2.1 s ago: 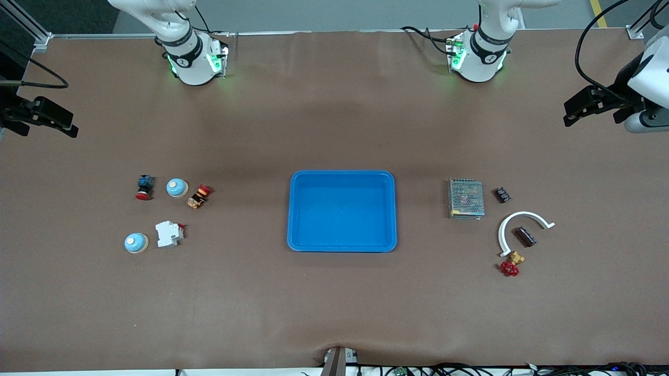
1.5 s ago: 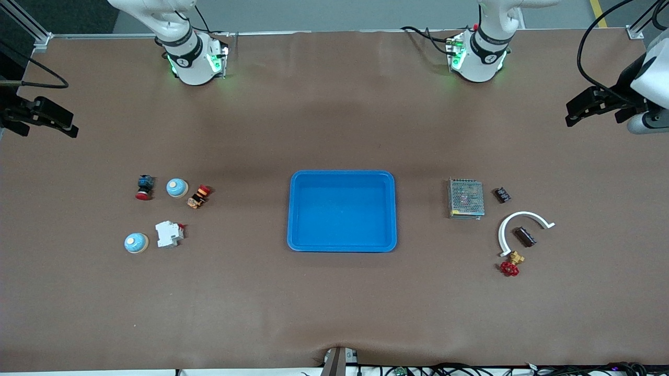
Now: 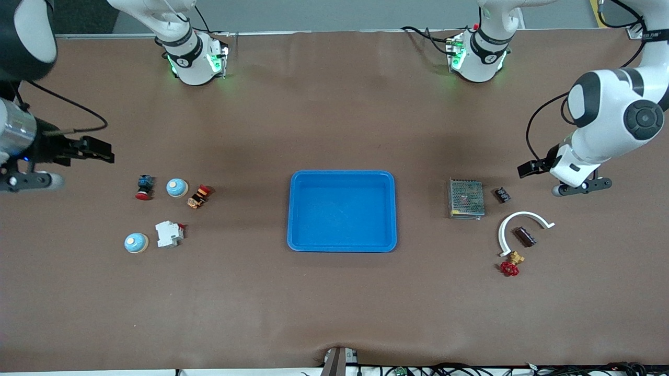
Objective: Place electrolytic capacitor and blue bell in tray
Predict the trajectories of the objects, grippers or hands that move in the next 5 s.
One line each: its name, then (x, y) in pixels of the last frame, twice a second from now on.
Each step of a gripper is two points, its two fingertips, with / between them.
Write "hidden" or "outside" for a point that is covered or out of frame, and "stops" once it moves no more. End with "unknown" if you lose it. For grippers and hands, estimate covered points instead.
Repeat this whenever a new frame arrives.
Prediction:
small black capacitor: (502, 194) (502, 194) (502, 194) (502, 195) (506, 197) (508, 198) (480, 202) (436, 205) (389, 209) (370, 210) (369, 208)
robot's left gripper: (521, 175)/(550, 170) (513, 188)/(534, 183) (503, 197)/(521, 193) (500, 199)/(512, 195) (502, 201)/(511, 198) (504, 205)/(513, 202) (479, 208)/(488, 205) (428, 211)/(436, 206) (383, 212)/(389, 205) (370, 209)/(376, 202) (367, 214)/(379, 199)
robot's right gripper: (73, 162)/(112, 159) (103, 200)/(138, 191) (108, 229)/(137, 207) (106, 247)/(129, 223) (119, 255)/(139, 230) (121, 255)/(140, 231) (123, 256)/(141, 232) (126, 256)/(144, 233) (130, 255)/(146, 235) (132, 254)/(145, 237) (127, 256)/(141, 239)

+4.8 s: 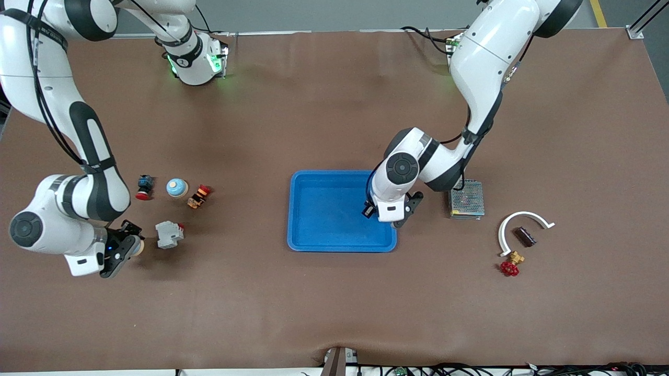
blue bell: (133, 245) (144, 242) hidden hidden hidden hidden hidden hidden hidden hidden (317, 193)
robot's left gripper: (369, 210)/(377, 200) (384, 226)/(401, 204) (432, 237)/(452, 216) (484, 243)/(506, 223) (515, 243)/(538, 225) (523, 244)/(544, 230) (523, 239)/(539, 228) (519, 239)/(535, 229) (520, 237)/(527, 232) (519, 237)/(526, 232) (493, 232)/(500, 227)
robot's right gripper: (128, 256)/(141, 239) (142, 247)/(159, 231) (199, 227)/(221, 218) (259, 209)/(281, 206) (287, 206)/(308, 205) (297, 199)/(316, 197) (305, 197)/(324, 195) (307, 195)/(326, 193) (304, 196)/(331, 192) (299, 184)/(329, 180) (229, 159)/(263, 146)

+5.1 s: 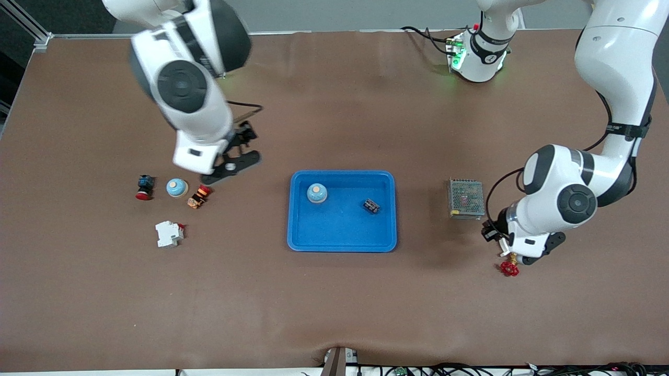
robot's left gripper: (485, 231)/(493, 226) (444, 228)/(450, 221) (394, 233)/(399, 225) (373, 236)/(376, 228) (370, 238)/(375, 223) (379, 253)/(388, 227) (416, 255)/(431, 229) (461, 246)/(486, 224) (505, 231)/(536, 213) (535, 211)/(571, 197) (556, 194)/(598, 184)
robot's right gripper: (209, 160)/(242, 144) (154, 168)/(183, 146) (131, 190)/(154, 165) (137, 196)/(157, 173) (152, 199)/(171, 177) (162, 202)/(180, 181) (166, 202)/(183, 181) (166, 201)/(182, 180) (164, 200)/(180, 180) (167, 198)/(179, 183) (167, 199)/(178, 185)

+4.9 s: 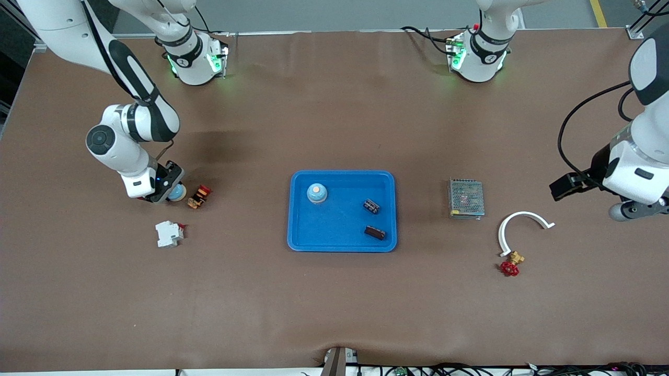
blue bell: (175, 192) (164, 198) (184, 197) (229, 195) (278, 202) (303, 212) hidden hidden hidden hidden (315, 221)
robot's left gripper: (556, 197)/(597, 187) (554, 172)/(597, 164) (562, 141)/(607, 137) (562, 132)/(608, 128) (557, 135)/(602, 131) stops
robot's right gripper: (167, 198)/(179, 184) (155, 205)/(167, 189) (162, 205)/(179, 189) (215, 195)/(235, 184) (264, 199)/(285, 193) (292, 210)/(312, 206) (305, 215)/(324, 211) (306, 217)/(324, 213) (305, 221)/(323, 217) (302, 223)/(328, 217) (302, 214)/(331, 207)

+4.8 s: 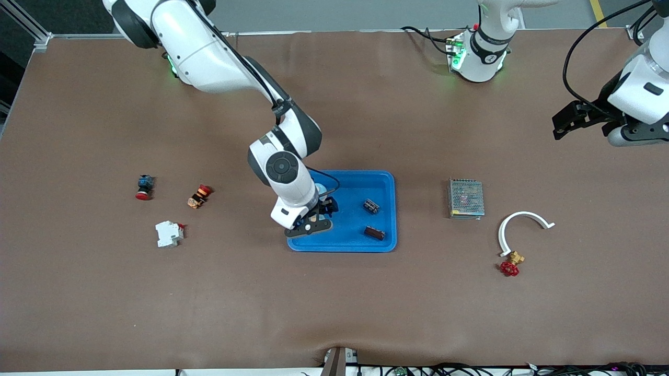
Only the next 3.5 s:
robot's right gripper: (302, 221)/(330, 214) (295, 188)/(327, 180) (259, 144)/(296, 135) (200, 128)/(242, 124) (97, 132)/(140, 130) (28, 142)/(72, 142) (31, 152)/(74, 151) (31, 141)/(74, 141)

